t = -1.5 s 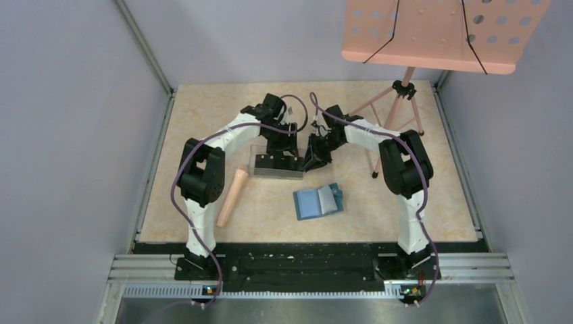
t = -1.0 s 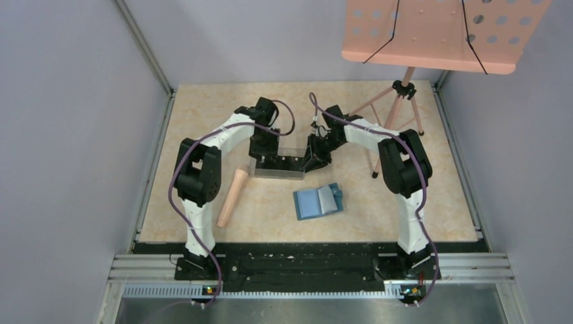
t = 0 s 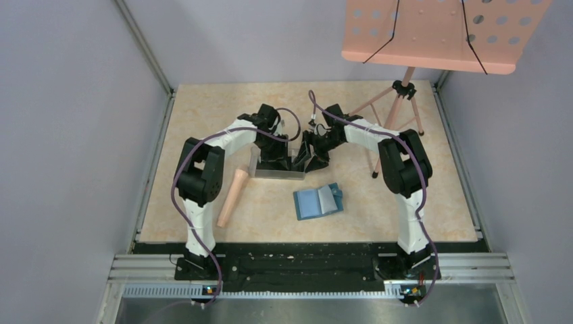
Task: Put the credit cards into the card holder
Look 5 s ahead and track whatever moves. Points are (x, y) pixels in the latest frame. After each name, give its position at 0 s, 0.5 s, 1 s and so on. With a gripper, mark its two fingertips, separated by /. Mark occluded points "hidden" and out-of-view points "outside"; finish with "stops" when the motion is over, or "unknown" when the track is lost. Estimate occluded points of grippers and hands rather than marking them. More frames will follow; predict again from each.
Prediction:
robot's left gripper: (278, 169)/(288, 168) (269, 167)/(278, 167) (263, 164)/(266, 165) (256, 162)/(256, 162) (253, 164)/(253, 164) (266, 169)/(266, 169) (277, 168)/(277, 168) (271, 164)/(278, 163) (290, 168)/(295, 167) (291, 167)/(297, 165) (259, 150)/(266, 146)

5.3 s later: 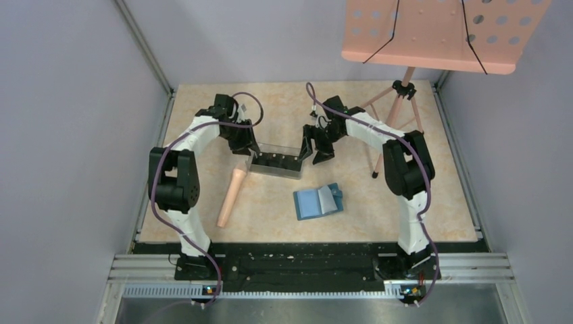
robot's left gripper: (251, 154)/(259, 151) (255, 164)/(264, 162) (265, 168)/(276, 167) (277, 168)/(285, 167) (280, 168)/(288, 167) (289, 165)/(296, 164) (293, 165)/(299, 164) (288, 163)/(297, 162) (291, 165)/(293, 165) stops

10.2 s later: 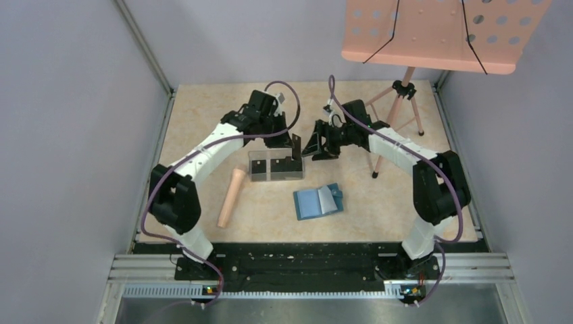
black credit card: (296, 147) (301, 154) (307, 158) (310, 162) (314, 174) (323, 192) (326, 198) stops
robot's left gripper: (293, 146)/(293, 146) (297, 155)/(297, 155) (300, 157)/(300, 157) (304, 159)/(304, 159) (296, 175)/(301, 172) (292, 200)/(295, 197) (293, 209)/(295, 207) (295, 209)/(295, 209) stops
robot's right gripper: (302, 154)/(312, 158) (311, 157)/(313, 160) (314, 159)/(313, 162) (313, 161)/(313, 161) (316, 173)/(316, 174) (326, 196)/(326, 196) stops

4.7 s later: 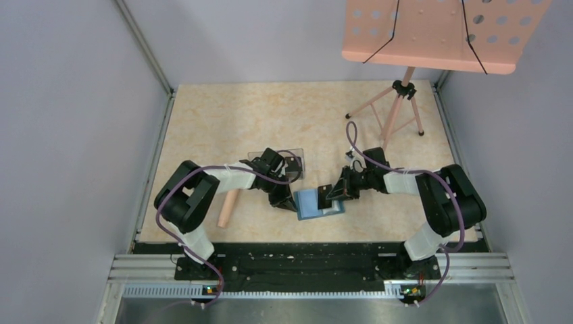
black credit card: (325, 197) (324, 200) (325, 196) (324, 200) (324, 204) (320, 205) (320, 205) (313, 204) (308, 203) stops
robot's right gripper: (327, 197)/(327, 197) (327, 200)/(327, 200) (327, 196)/(327, 196) (327, 201)/(327, 202) (327, 205)/(327, 205) (321, 206)/(323, 207) (321, 201)/(329, 204) (318, 205)/(320, 205) (312, 203)/(313, 204) (309, 202)/(317, 204) (308, 202)/(312, 203)

